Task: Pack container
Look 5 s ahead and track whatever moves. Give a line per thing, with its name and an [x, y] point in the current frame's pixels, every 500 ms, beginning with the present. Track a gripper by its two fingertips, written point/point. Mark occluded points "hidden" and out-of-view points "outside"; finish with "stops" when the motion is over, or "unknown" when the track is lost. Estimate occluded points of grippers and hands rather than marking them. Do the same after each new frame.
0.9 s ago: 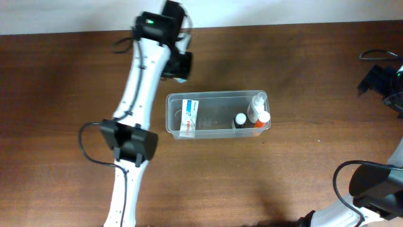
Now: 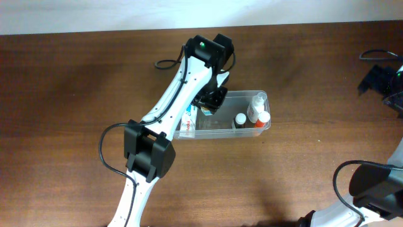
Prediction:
small jar with yellow and blue label: [207, 110] [205, 119] [204, 122] [203, 125] stops
robot's left gripper: [203, 109]/[214, 113] [202, 118]/[212, 122] [205, 117]/[216, 121] [204, 117]/[216, 122] [204, 101]/[219, 107] [168, 83]/[205, 99] [142, 108]/[182, 120] [157, 113]/[191, 127] [139, 135]/[170, 148] [112, 141]/[146, 147] [103, 139]/[139, 142]

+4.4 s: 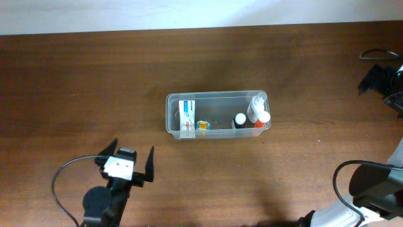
robot's left gripper: [119, 140]/[152, 148] [103, 139]/[139, 143] [107, 144]/[141, 147] stops
robot's right gripper: [361, 93]/[394, 113] [361, 93]/[394, 113] [361, 93]/[394, 113] [361, 93]/[394, 113] [361, 93]/[394, 113] [368, 70]/[402, 92] [310, 88]/[343, 100] [296, 125]/[326, 129] [301, 128]/[332, 130] [293, 131]/[322, 134] [284, 138]/[315, 136]

